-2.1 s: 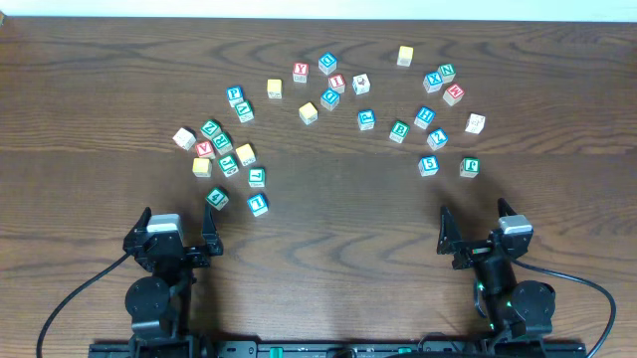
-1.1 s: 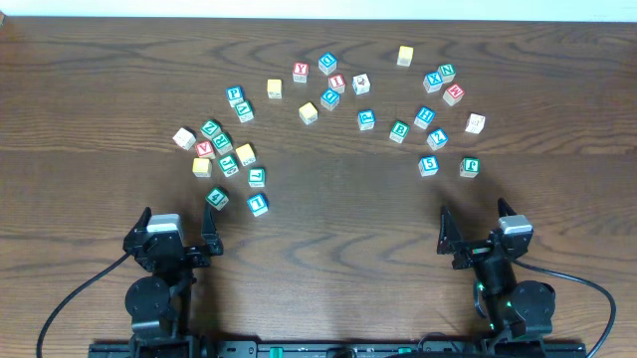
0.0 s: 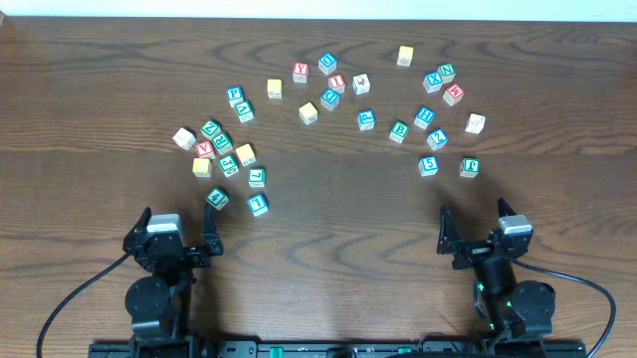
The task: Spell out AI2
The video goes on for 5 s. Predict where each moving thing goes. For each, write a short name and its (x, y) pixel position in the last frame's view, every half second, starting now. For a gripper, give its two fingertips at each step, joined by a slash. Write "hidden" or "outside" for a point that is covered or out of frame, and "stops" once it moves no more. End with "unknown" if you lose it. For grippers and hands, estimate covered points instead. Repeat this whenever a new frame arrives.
robot's left gripper: (152, 208)/(206, 204) (152, 208)/(206, 204) (156, 211)/(209, 207) (149, 192)/(203, 188) (151, 173)/(206, 168) (135, 153)/(195, 146) (149, 144)/(204, 137) (160, 159)/(199, 146) (179, 155)/(212, 144) (186, 155)/(212, 147) (186, 157)/(211, 149)

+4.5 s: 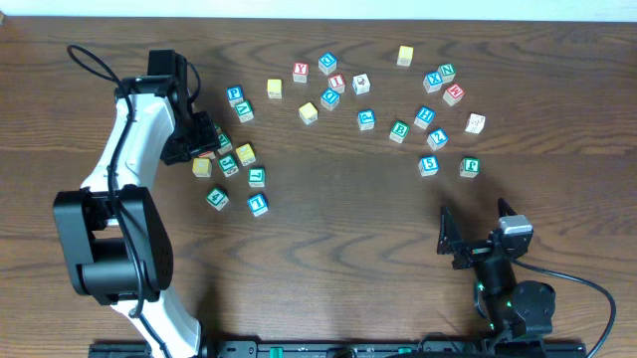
robot's left gripper: (186, 155)/(212, 147) (185, 157)/(211, 149) (189, 157)/(213, 149) (189, 155)/(214, 148) (194, 156)/(210, 151) (182, 135)/(199, 130) (186, 151)/(208, 149) (189, 155)/(211, 153) (190, 149)/(211, 147) (195, 157)/(212, 154) (196, 156)/(210, 154)

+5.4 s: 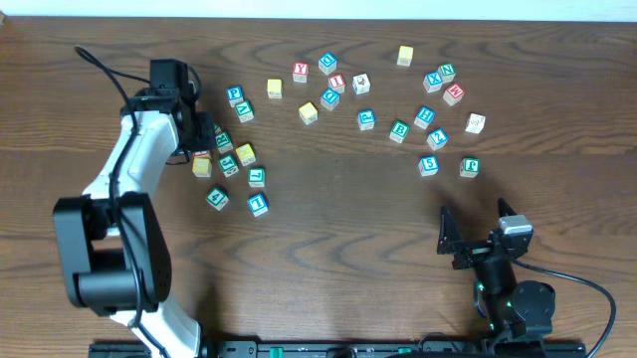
robot's left gripper: (189, 140)/(203, 138) (192, 148)/(208, 145) (193, 149)/(209, 146) (197, 154)/(209, 152) (197, 152)/(208, 151) (186, 137)/(199, 135) (263, 160)/(275, 162) (296, 172)/(307, 175) (300, 172)/(310, 176) (300, 178)/(308, 191) (314, 166)/(323, 206)

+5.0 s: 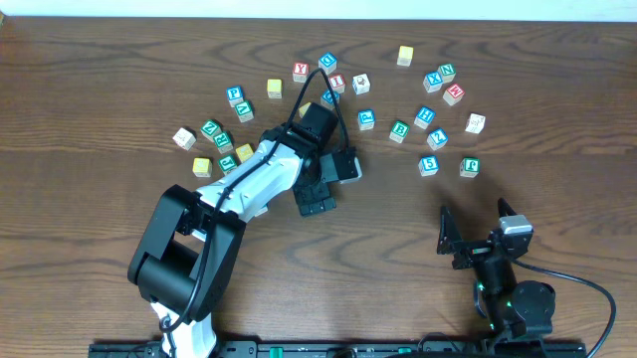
robot's left gripper: (314, 166)/(323, 206) (287, 150)/(327, 173) (277, 174)/(313, 166) (271, 179)/(306, 173) (286, 173)/(320, 173) (285, 174)/(317, 174) (286, 176)/(317, 176) (286, 177)/(317, 178) (290, 179)/(321, 181) (290, 186)/(319, 188) (293, 186)/(313, 188)

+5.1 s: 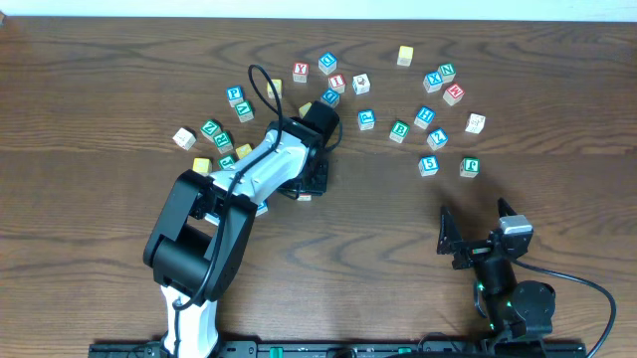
red letter A block: (304, 191) (301, 193) (298, 196) (295, 198) (291, 200) stops
robot's left gripper: (294, 186)/(312, 188) (297, 175)/(314, 180) (291, 186)/(308, 190) (285, 195)/(304, 197) (277, 200)/(301, 200) (280, 198)/(304, 197) (282, 196)/(305, 193) (286, 194)/(301, 193) (289, 187)/(303, 189) (284, 188)/(304, 196) (283, 188)/(301, 202)

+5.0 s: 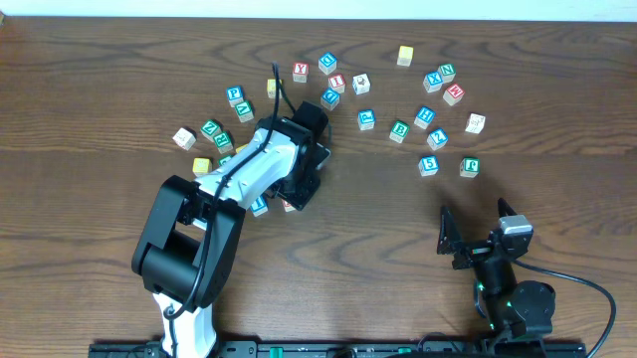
robot's left gripper: (283, 188)/(301, 202) (284, 186)/(298, 204) (273, 160)/(319, 168) (264, 185)/(307, 180) (276, 193)/(300, 191) (277, 196)/(299, 195) (281, 198)/(296, 197) (284, 197)/(293, 197) (292, 179)/(302, 179) (302, 160)/(311, 161) (301, 161)/(310, 162)

